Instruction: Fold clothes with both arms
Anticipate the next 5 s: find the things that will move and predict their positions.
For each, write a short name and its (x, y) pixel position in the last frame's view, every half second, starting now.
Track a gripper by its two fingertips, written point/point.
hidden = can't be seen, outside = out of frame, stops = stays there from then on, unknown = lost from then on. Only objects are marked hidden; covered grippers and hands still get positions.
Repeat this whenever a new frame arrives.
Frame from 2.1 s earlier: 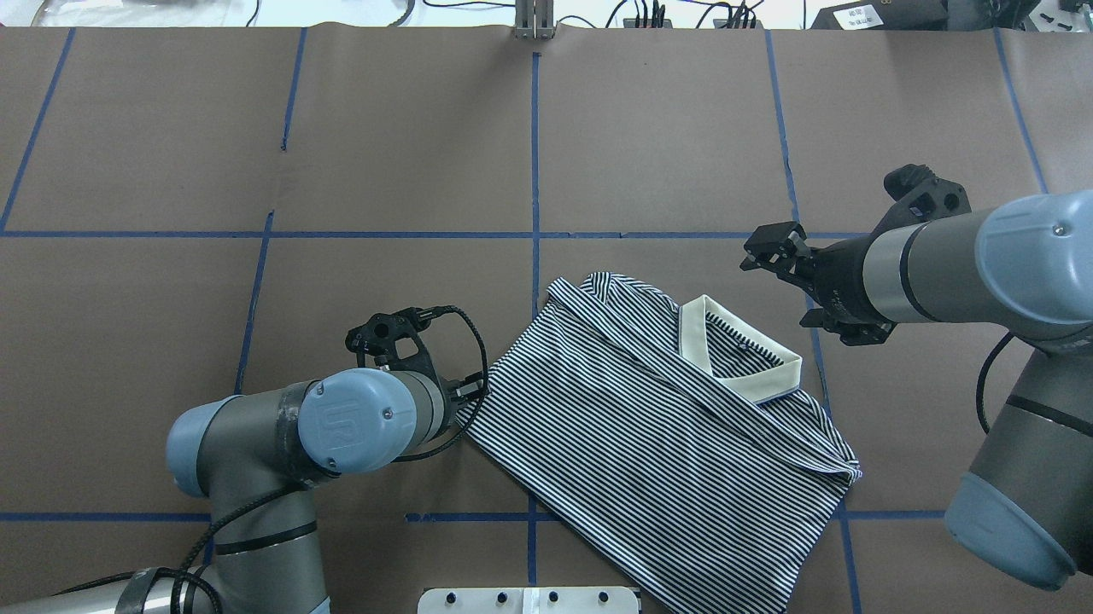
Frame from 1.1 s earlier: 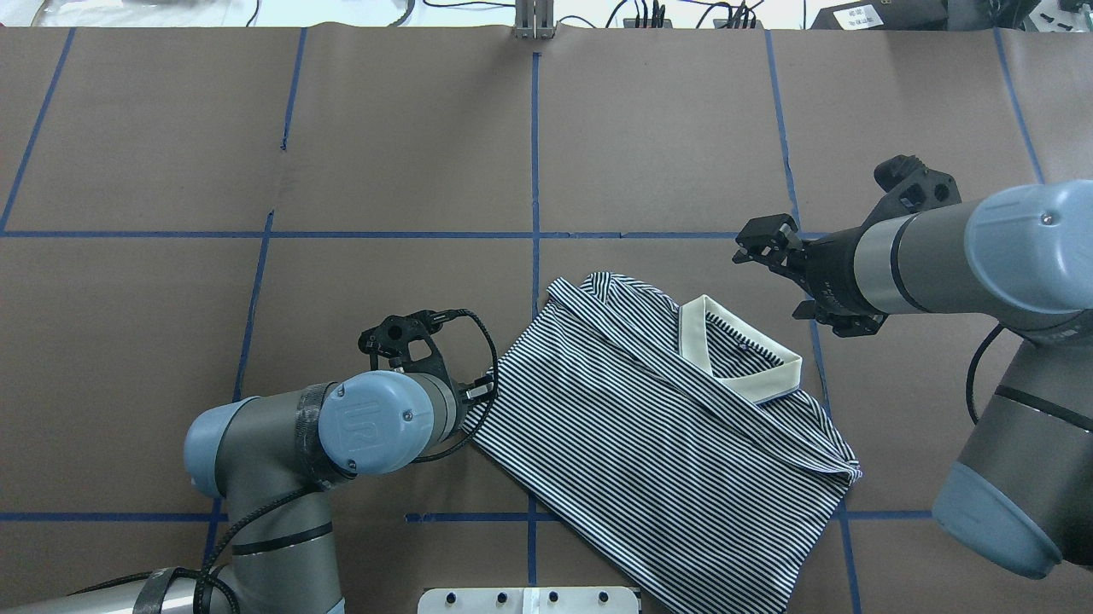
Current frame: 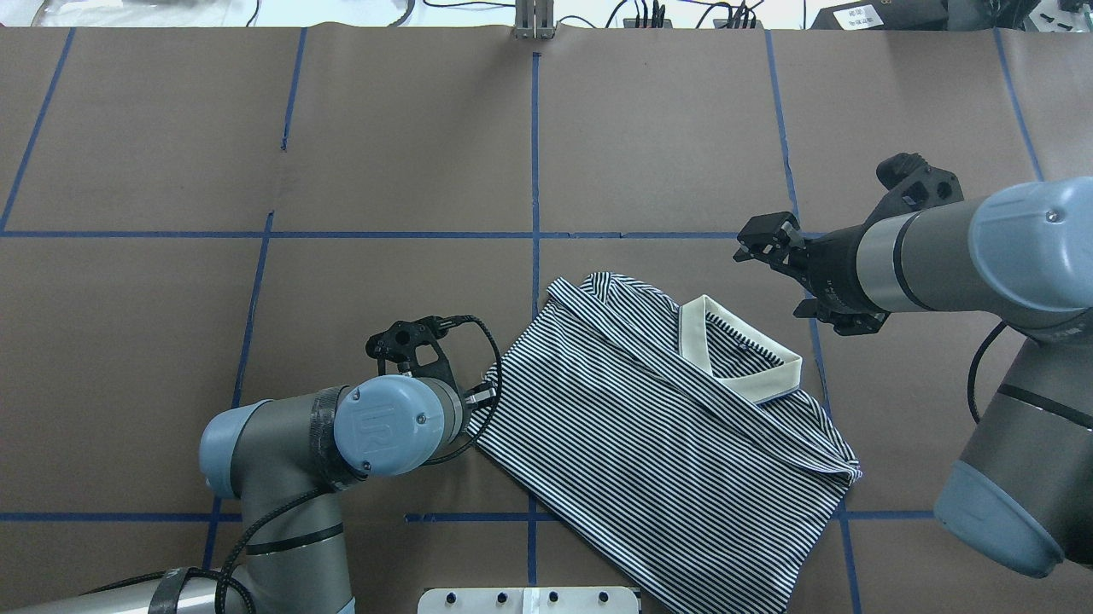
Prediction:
striped polo shirt: (666, 437) (625, 410) (584, 383) (548, 351) (517, 314) (504, 298) stops
robot's left gripper: (451, 408)/(469, 401) (453, 397)/(454, 397) (409, 300)/(411, 300) (409, 174)/(410, 174) (396, 116)/(410, 114) (389, 133)/(422, 131) (388, 140)/(422, 138) (369, 131)/(403, 129) (328, 127)/(362, 126) (319, 129)/(353, 128) (314, 132)/(349, 131)
robot's right gripper: (740, 256)/(795, 307) (741, 256)/(796, 307) (743, 253)/(798, 304) (744, 251)/(798, 302) (736, 248)/(790, 299) (735, 240)/(788, 291) (716, 233)/(769, 280) (670, 252)/(725, 296) (605, 295)/(662, 333) (558, 337)/(618, 367) (545, 375)/(610, 387)

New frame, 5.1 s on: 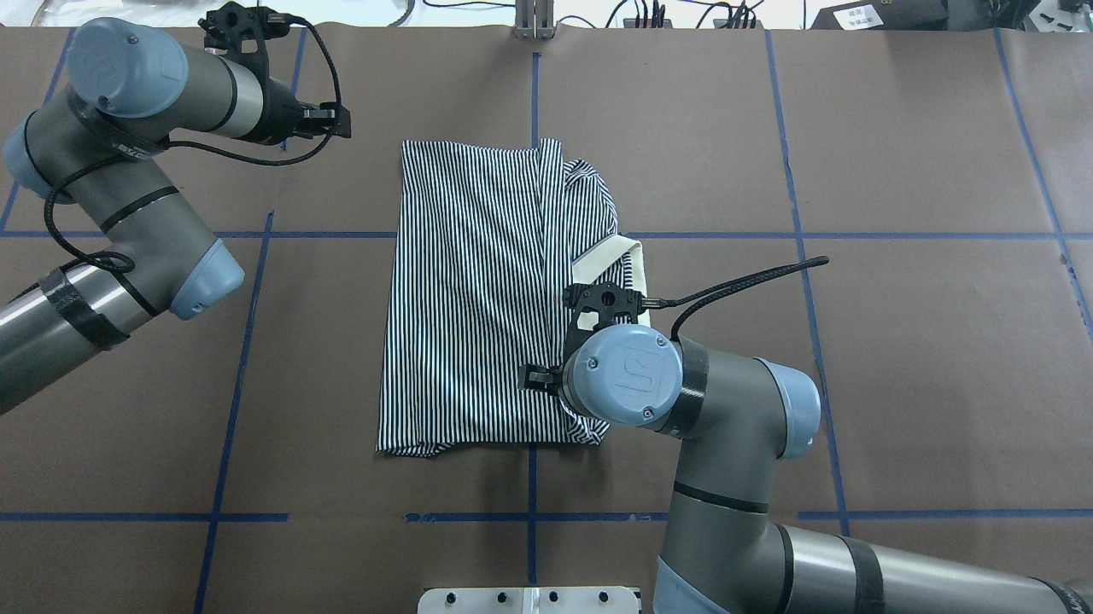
robot's right gripper: (544, 382)/(609, 390) (543, 397)/(608, 397) (552, 402)/(618, 402) (553, 409)/(614, 409) (563, 415)/(604, 415) (575, 416)/(604, 417) (575, 420)/(604, 425) (583, 422)/(604, 427) (584, 432)/(606, 438) (584, 436)/(602, 440) (591, 436)/(595, 437)

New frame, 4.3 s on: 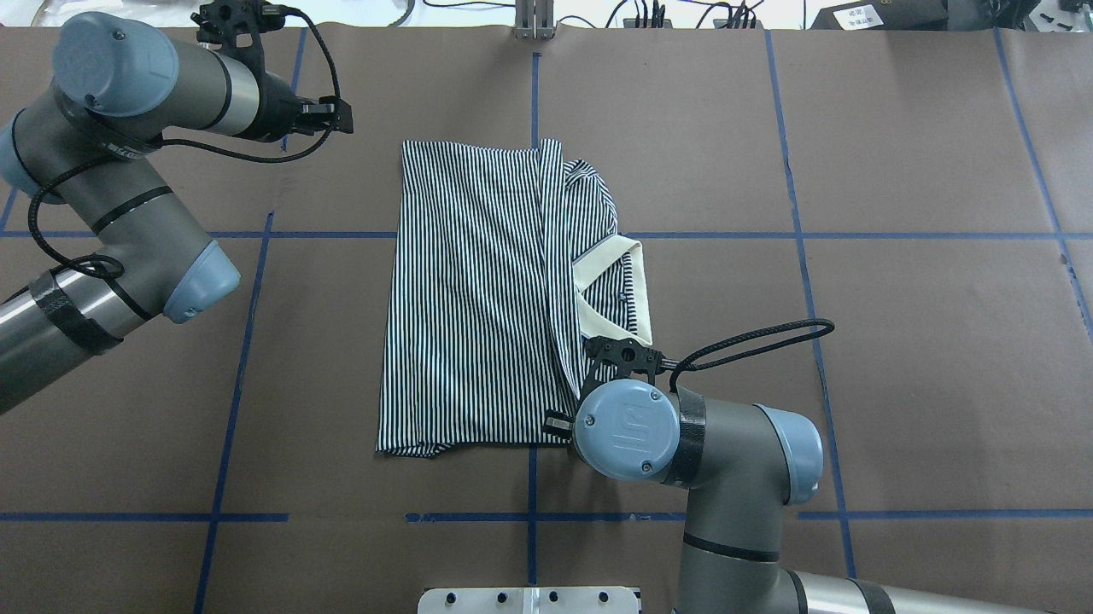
robot's left gripper: (314, 128)/(351, 126) (313, 127)/(350, 125) (313, 127)/(350, 124) (313, 127)/(351, 123) (314, 127)/(351, 123) (314, 126)/(351, 123) (316, 127)/(353, 122) (337, 144)/(374, 135) (369, 178)/(406, 170) (381, 207)/(417, 199) (387, 268)/(422, 257)
robot's right gripper: (583, 435)/(604, 441) (587, 437)/(598, 439) (589, 434)/(598, 436) (584, 431)/(606, 437) (586, 431)/(607, 437) (597, 434)/(598, 434) (594, 429)/(595, 429) (594, 425)/(595, 425) (600, 419)/(601, 419) (618, 416)/(618, 417) (621, 409)/(622, 410)

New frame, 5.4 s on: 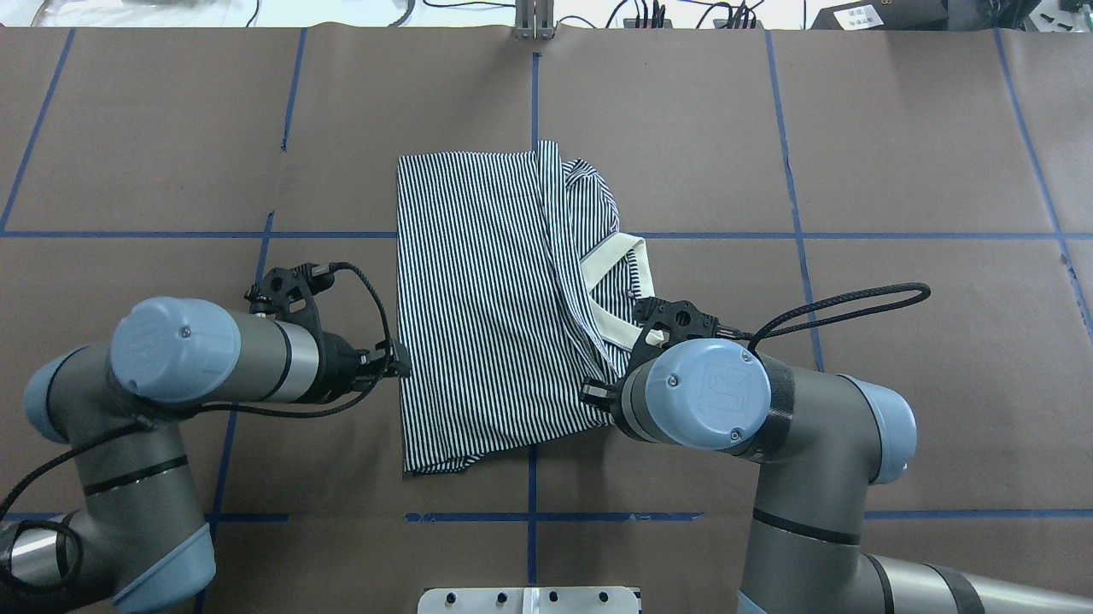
striped polo shirt: (511, 304) (511, 304) (511, 304) (511, 304) (511, 304) (517, 326) (519, 306) (517, 284) (514, 273) (514, 259) (514, 254)
robot's left gripper: (372, 380)/(409, 368) (376, 442)/(412, 430) (391, 457)/(424, 447) (400, 461)/(426, 454) (418, 458)/(418, 457) (420, 459)/(421, 459) (427, 367)/(428, 366) (404, 248)/(405, 248) (394, 233)/(395, 232) (399, 211)/(400, 211) (375, 192)/(388, 188)
robot's right gripper: (620, 410)/(621, 410) (620, 410)/(621, 410) (620, 410)/(620, 410) (619, 410)/(619, 410) (619, 410)/(620, 410) (627, 417)/(628, 417) (620, 357)/(620, 358) (590, 247)/(590, 247) (570, 207)/(571, 207) (571, 187)/(571, 187) (583, 180)/(592, 189)

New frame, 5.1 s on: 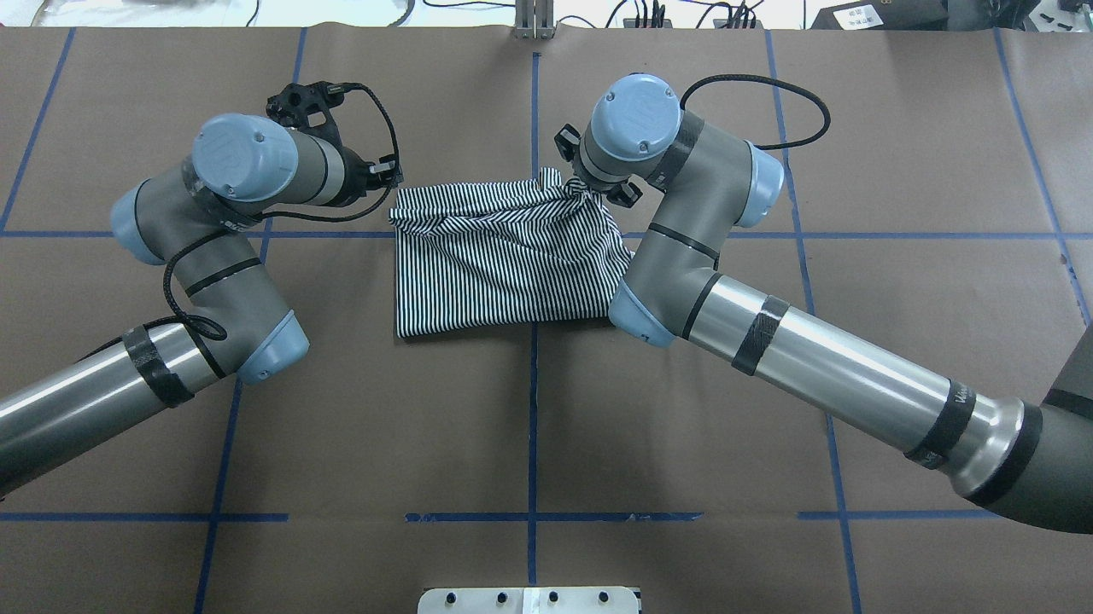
robot's left gripper: (369, 189)/(391, 182) (386, 175)/(415, 166) (445, 223)/(446, 223) (460, 244)/(461, 244) (462, 201)/(463, 201) (443, 121)/(444, 121) (360, 93)/(361, 93) (180, 62)/(182, 62) outside outside outside
robot's right gripper: (581, 172)/(596, 187) (592, 114)/(634, 156) (608, 103)/(654, 144) (618, 113)/(664, 154) (627, 119)/(673, 160) (634, 128)/(680, 169) (696, 119)/(746, 153) (876, 99)/(935, 116) (1067, 108)/outside outside outside

